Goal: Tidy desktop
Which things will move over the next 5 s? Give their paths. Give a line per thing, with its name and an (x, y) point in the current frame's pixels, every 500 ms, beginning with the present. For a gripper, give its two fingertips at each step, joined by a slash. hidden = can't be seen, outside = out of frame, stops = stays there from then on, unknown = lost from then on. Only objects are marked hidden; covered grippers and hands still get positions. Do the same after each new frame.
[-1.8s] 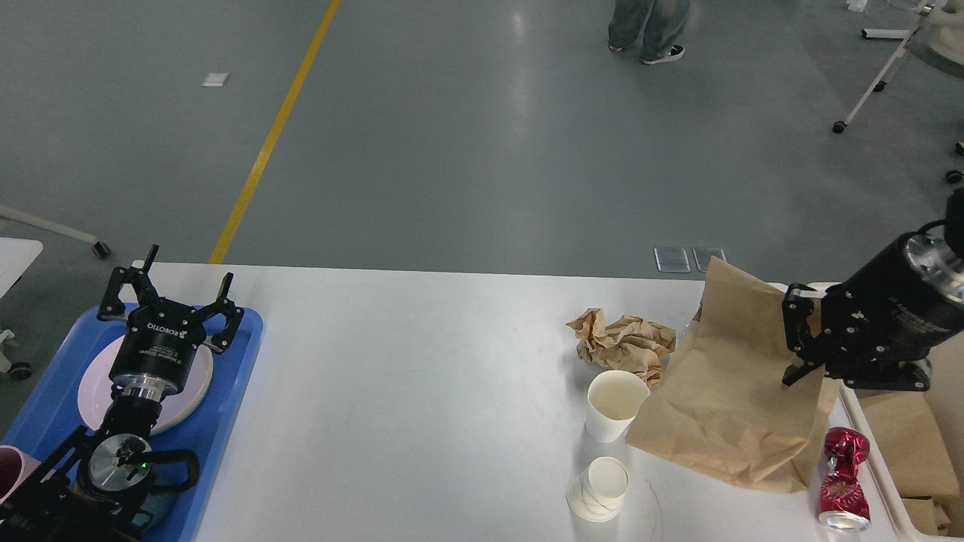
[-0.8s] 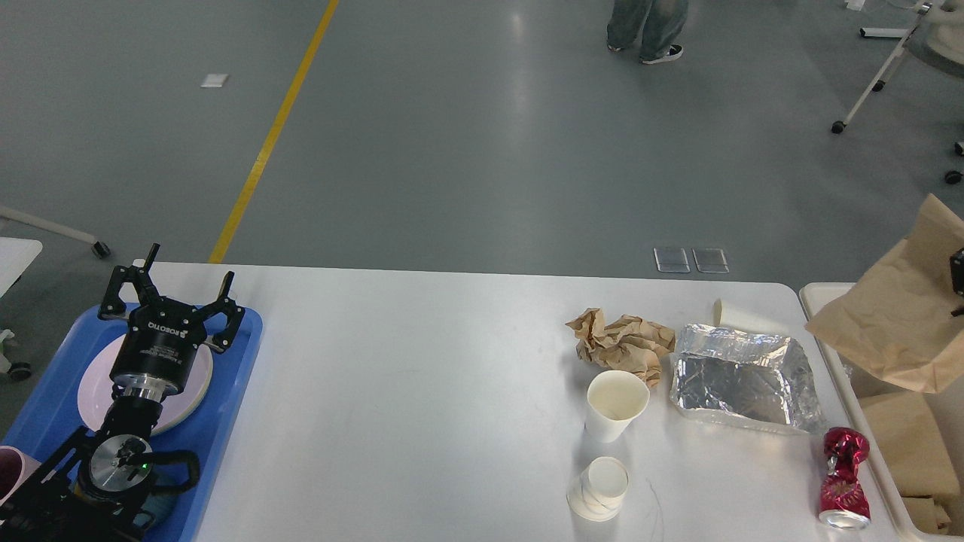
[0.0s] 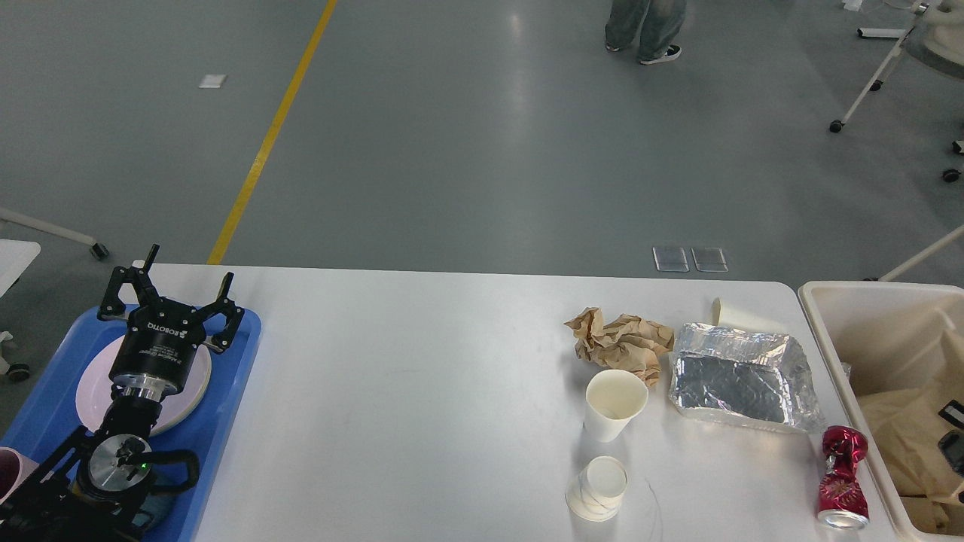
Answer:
flat brown paper bag: (934, 426) (926, 441) (918, 456) stops
robot's right gripper: outside (954, 474)/(954, 474) (920, 441)/outside (938, 342)/outside (791, 287)/(862, 310) (735, 375)/(819, 397) (697, 328)/(778, 344) (618, 365)/(680, 384) (627, 398)/(677, 420) (631, 413)/(632, 413) (626, 410)/(626, 410)

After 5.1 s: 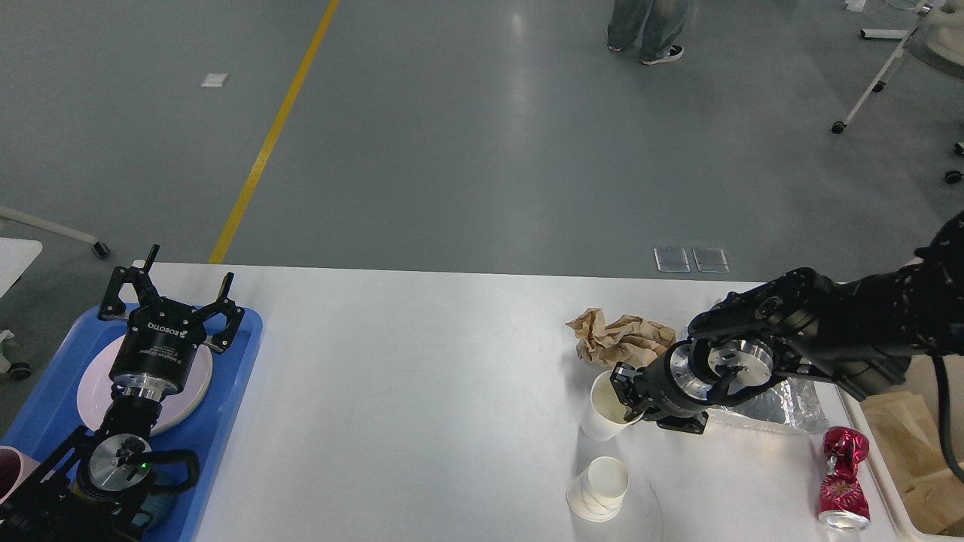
white paper cup: (610, 405) (714, 377) (819, 349) (942, 361) (956, 430) (937, 480) (931, 503) (928, 512) stops
robot's right gripper: (629, 405)/(629, 405) (727, 333)/(727, 333) (818, 307)/(818, 307) outside outside outside (947, 461)/outside (951, 420)/outside (808, 322)/(877, 352) (770, 347)/(854, 366) (727, 353)/(819, 364)

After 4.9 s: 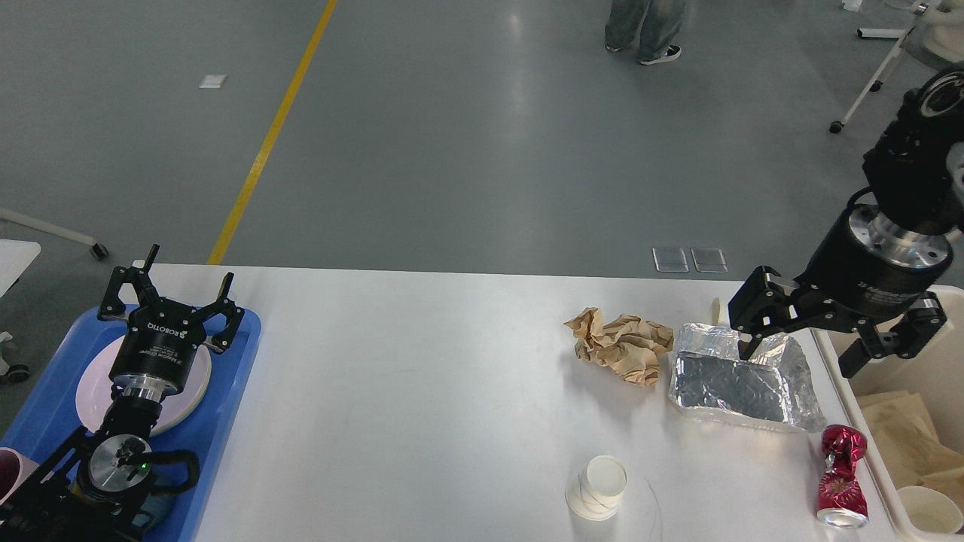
white paper cup: (600, 489) (600, 489) (600, 489) (600, 489) (600, 489) (600, 489) (600, 489) (608, 497) (639, 451) (739, 356) (878, 330)
robot's right gripper: (734, 347)/(824, 362) (701, 340)/(783, 354) (608, 443)/(677, 463) (591, 458)/(654, 478) (571, 452)/(636, 475) (569, 460)/(634, 484) (580, 466)/(637, 491) (602, 482)/(604, 482) (622, 447)/(622, 447) (721, 355)/(721, 355) (843, 300)/(843, 300)

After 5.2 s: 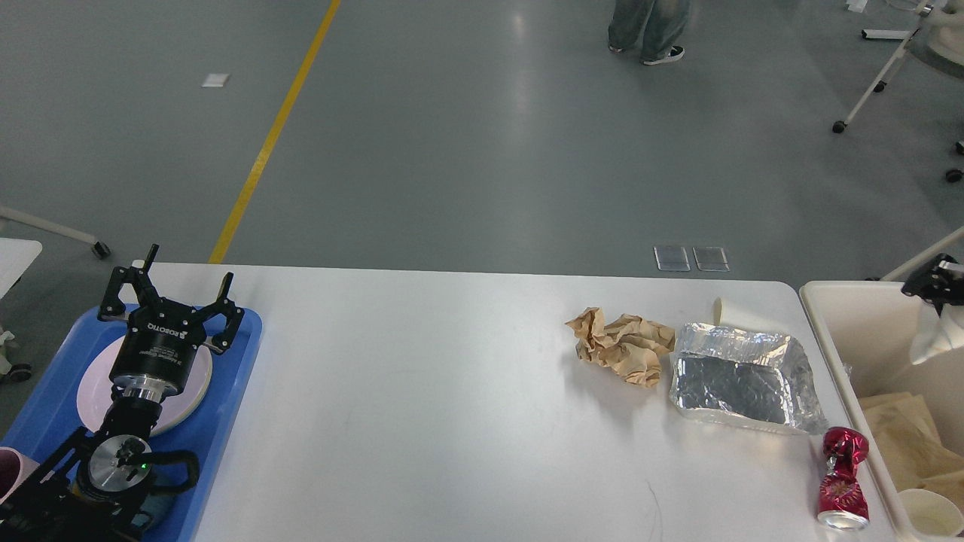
robot's right gripper: (922, 317)/(922, 317) outside (957, 437)/outside (922, 422)/outside (950, 411)/outside (897, 297)/(959, 333) (767, 250)/(840, 271) (680, 254)/(766, 262) (674, 259)/(763, 270) (637, 263)/(706, 285) (593, 292)/(639, 331)

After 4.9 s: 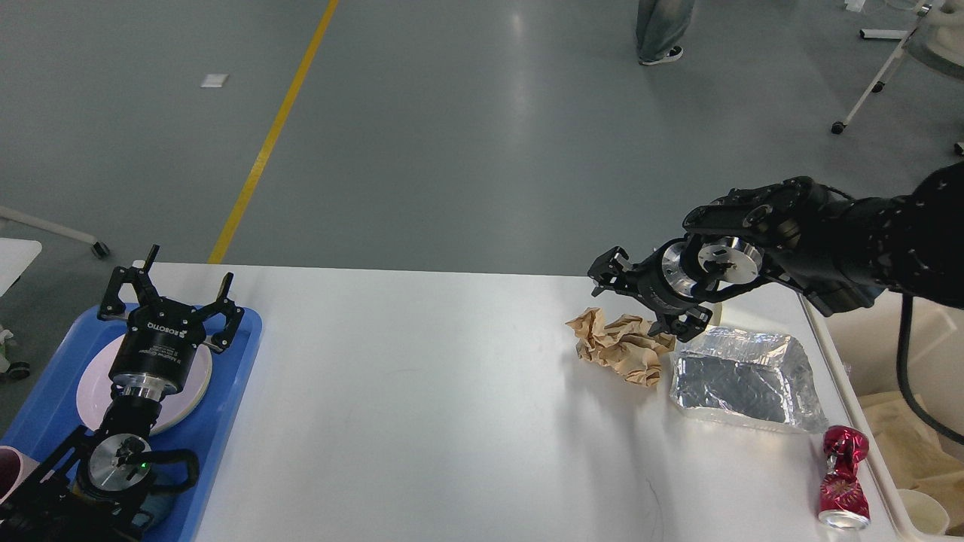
crumpled brown paper: (622, 345) (622, 345) (620, 356) (611, 369) (590, 370) (570, 349) (678, 283) (781, 248) (856, 342) (931, 436) (943, 462)
robot's right gripper: (597, 285)/(647, 322) (592, 303)/(621, 356) (610, 311)/(620, 367) (608, 346)/(613, 376) (593, 368)/(593, 368) (564, 341)/(564, 341) (644, 284)/(644, 284) (759, 217)/(759, 217) (900, 299)/(900, 299) outside (941, 456)/(953, 465)

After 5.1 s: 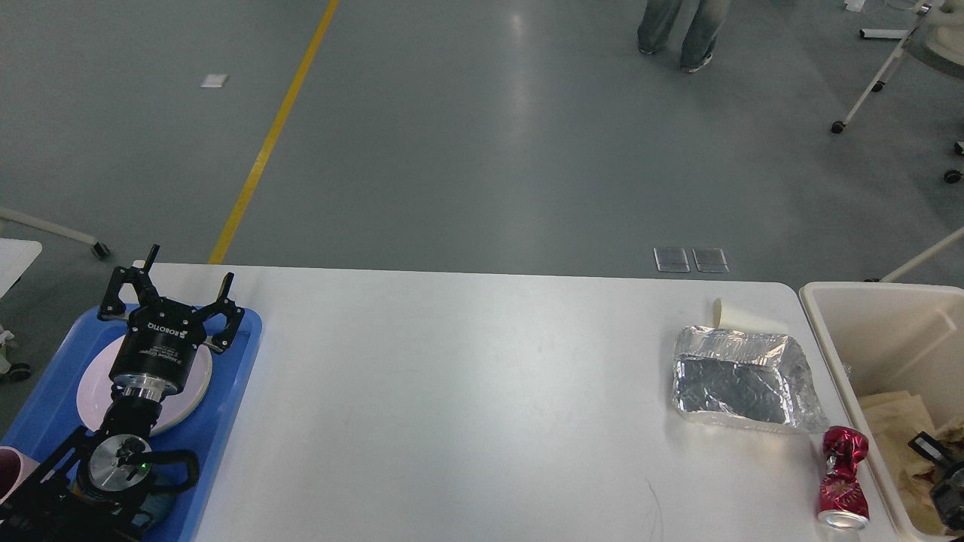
crumpled brown paper: (943, 464) (943, 413) (863, 392) (859, 394) (859, 394) (859, 394) (859, 394) (859, 394) hidden hidden hidden
robot's right gripper: (925, 440)/outside (944, 411)/outside (934, 364)/outside (870, 257)/(932, 292) (746, 231)/(820, 251) (678, 254)/(760, 264) (668, 278)/(747, 284) (652, 293)/(718, 298) (645, 311)/(702, 317) (641, 347)/(692, 352) (674, 370)/(674, 370)

